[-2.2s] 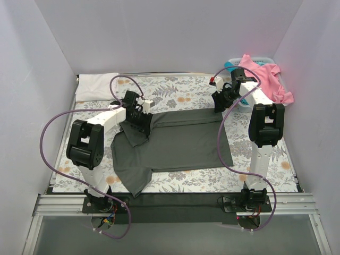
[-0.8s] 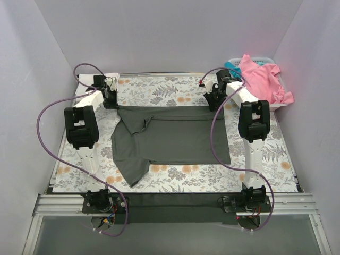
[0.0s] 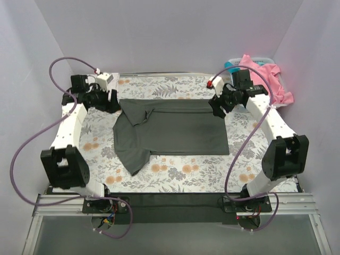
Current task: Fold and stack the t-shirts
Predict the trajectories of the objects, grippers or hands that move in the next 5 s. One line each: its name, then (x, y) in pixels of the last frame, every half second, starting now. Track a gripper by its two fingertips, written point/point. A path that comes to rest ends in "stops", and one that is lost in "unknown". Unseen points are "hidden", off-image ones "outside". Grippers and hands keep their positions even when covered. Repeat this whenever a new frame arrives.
dark grey t-shirt: (168, 130) (168, 130) (168, 130) (168, 130) (168, 131) (168, 132) (167, 132) (169, 129) (170, 125) stops
robot's left gripper: (110, 104)/(120, 108) (119, 153)/(125, 159) (121, 155)/(126, 162) (122, 159)/(123, 161) (121, 162)/(122, 163) (121, 164)/(122, 165) (119, 156)/(120, 158) (119, 131)/(120, 132) (123, 127)/(124, 128) (123, 123)/(125, 124) (122, 121)/(128, 125)
robot's right gripper: (214, 114)/(221, 104) (223, 155)/(227, 147) (222, 151)/(224, 145) (222, 153)/(225, 146) (224, 154)/(227, 147) (227, 154)/(227, 153) (229, 147)/(229, 146) (226, 126)/(226, 126) (222, 120)/(222, 119) (224, 123)/(224, 122) (223, 119)/(227, 113)

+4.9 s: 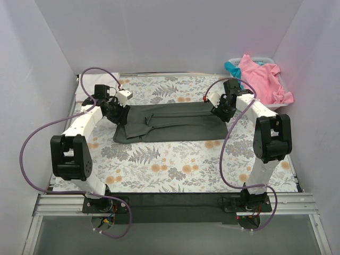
dark grey t-shirt: (171, 123) (171, 123) (171, 123) (171, 123) (171, 123) (171, 123) (171, 123) (171, 122) (177, 140) (177, 137) (179, 129)
robot's left gripper: (121, 119)/(127, 123) (124, 136)/(131, 140) (126, 137)/(132, 140) (129, 134)/(131, 135) (132, 110)/(134, 111) (131, 107)/(135, 108) (144, 120)/(146, 121) (145, 118)/(149, 119) (134, 119)/(140, 120) (137, 124)/(141, 124) (142, 102)/(148, 103)
robot's right gripper: (223, 121)/(227, 114) (222, 120)/(227, 113) (222, 121)/(227, 114) (223, 121)/(226, 115) (223, 122)/(227, 116) (223, 121)/(225, 118) (215, 119)/(217, 115) (215, 126)/(217, 123) (214, 162)/(215, 159) (216, 142)/(217, 140) (206, 150)/(207, 148)

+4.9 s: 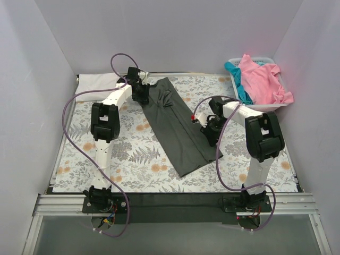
dark grey t-shirt: (180, 129) (176, 129) (173, 129) (169, 124) (169, 124) (169, 124) (169, 124) (169, 124) (168, 127) (167, 124) (167, 116)
robot's left gripper: (143, 102)/(148, 103) (142, 110)/(148, 111) (150, 109)/(155, 110) (148, 98)/(157, 100) (147, 124)/(153, 134) (154, 160)/(156, 171) (156, 160)/(158, 171) (156, 162)/(158, 173) (156, 169)/(157, 170) (156, 167)/(156, 169) (155, 133)/(155, 135)
robot's right gripper: (210, 147)/(211, 145) (197, 168)/(198, 166) (195, 172)/(196, 169) (199, 133)/(202, 128) (199, 158)/(198, 150) (196, 170)/(193, 162) (195, 167)/(192, 158) (193, 170)/(191, 163) (192, 167)/(191, 166) (191, 161)/(191, 160) (189, 132)/(188, 131)

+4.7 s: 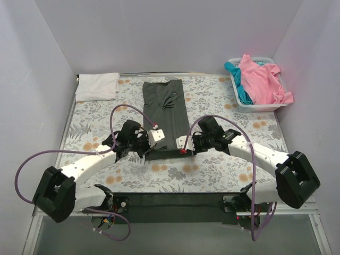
dark grey t-shirt: (167, 121) (167, 114) (166, 111) (166, 110) (166, 110) (166, 110) (166, 110) (166, 110) (166, 110) (169, 116) (171, 122)
robot's left gripper: (154, 149)/(154, 151) (152, 119)/(153, 121) (151, 110)/(152, 112) (145, 109)/(149, 114) (147, 114)/(149, 116) (148, 119)/(151, 120) (147, 108)/(151, 110) (145, 112)/(150, 116) (158, 136)/(160, 143) (158, 145)/(158, 147) (157, 159)/(158, 166)
robot's right gripper: (191, 147)/(190, 146) (186, 120)/(186, 119) (184, 110)/(183, 109) (188, 96)/(190, 88) (190, 110)/(190, 109) (187, 111)/(187, 110) (186, 109)/(187, 107) (186, 102)/(189, 97) (182, 127)/(183, 123) (183, 137)/(184, 133) (191, 157)/(193, 144)

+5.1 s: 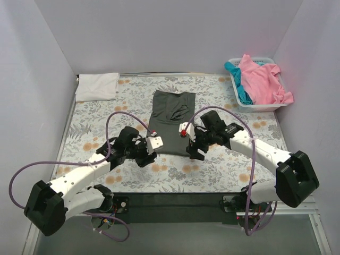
dark grey t-shirt: (172, 123) (172, 123) (170, 125) (164, 143) (163, 136) (163, 129) (162, 121) (161, 119) (161, 120) (165, 123) (165, 124)
robot's left gripper: (152, 153)/(155, 161) (147, 143)/(150, 154) (149, 150)/(150, 152) (146, 166)/(146, 169) (142, 149)/(143, 151) (141, 121)/(141, 122) (140, 112)/(141, 113) (133, 110)/(139, 113) (132, 109)/(138, 108) (139, 123)/(140, 123) (129, 123)/(133, 121)
robot's right gripper: (190, 157)/(192, 143) (187, 158)/(188, 148) (188, 153)/(188, 153) (190, 162)/(190, 161) (187, 141)/(187, 140) (183, 113)/(183, 112) (178, 104)/(178, 100) (183, 98)/(189, 86) (175, 107)/(177, 104) (182, 132)/(183, 130) (163, 107)/(167, 101)

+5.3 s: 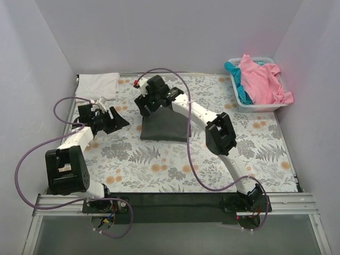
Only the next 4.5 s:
dark grey t-shirt: (165, 124) (165, 124) (165, 123) (165, 124) (165, 123) (166, 123) (149, 107) (134, 99) (118, 91) (118, 92)
robot's left gripper: (122, 127)/(129, 123) (119, 130)/(126, 126) (121, 133)/(129, 129) (138, 130)/(144, 126) (152, 124)/(156, 120) (155, 122)/(157, 119) (135, 107)/(138, 106) (120, 90)/(124, 90) (101, 79)/(106, 79) (102, 67)/(107, 67)
robot's right gripper: (142, 113)/(150, 104) (142, 118)/(148, 112) (145, 116)/(146, 116) (145, 116)/(146, 116) (146, 113)/(147, 112) (147, 111)/(151, 109) (174, 83)/(191, 77) (193, 94)/(210, 85) stops

